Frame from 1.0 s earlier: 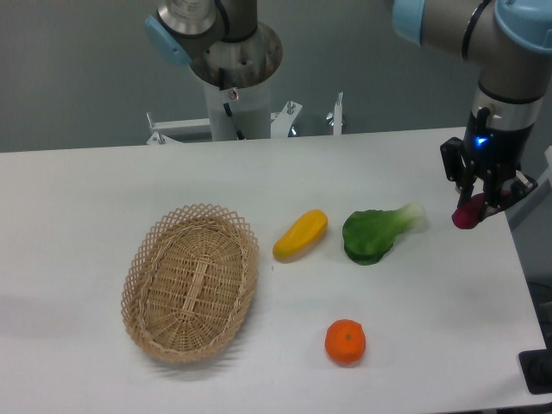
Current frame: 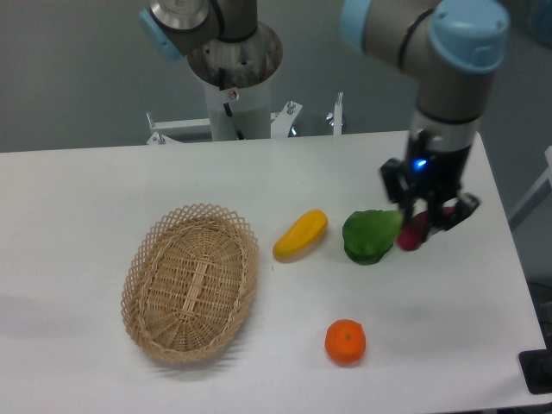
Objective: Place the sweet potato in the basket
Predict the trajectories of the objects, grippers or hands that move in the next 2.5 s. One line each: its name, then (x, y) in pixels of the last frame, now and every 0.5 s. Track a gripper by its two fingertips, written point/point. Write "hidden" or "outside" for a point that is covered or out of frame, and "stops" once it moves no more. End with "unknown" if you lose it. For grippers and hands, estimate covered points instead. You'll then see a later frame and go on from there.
purple sweet potato: (416, 230) (292, 276) (204, 277) (207, 290) (211, 302) (212, 308)
black robot gripper: (406, 223)/(430, 232) (284, 268)/(303, 276) (197, 270)/(213, 279) (187, 275)/(213, 289) (177, 279)/(214, 299) (199, 291)/(247, 311)

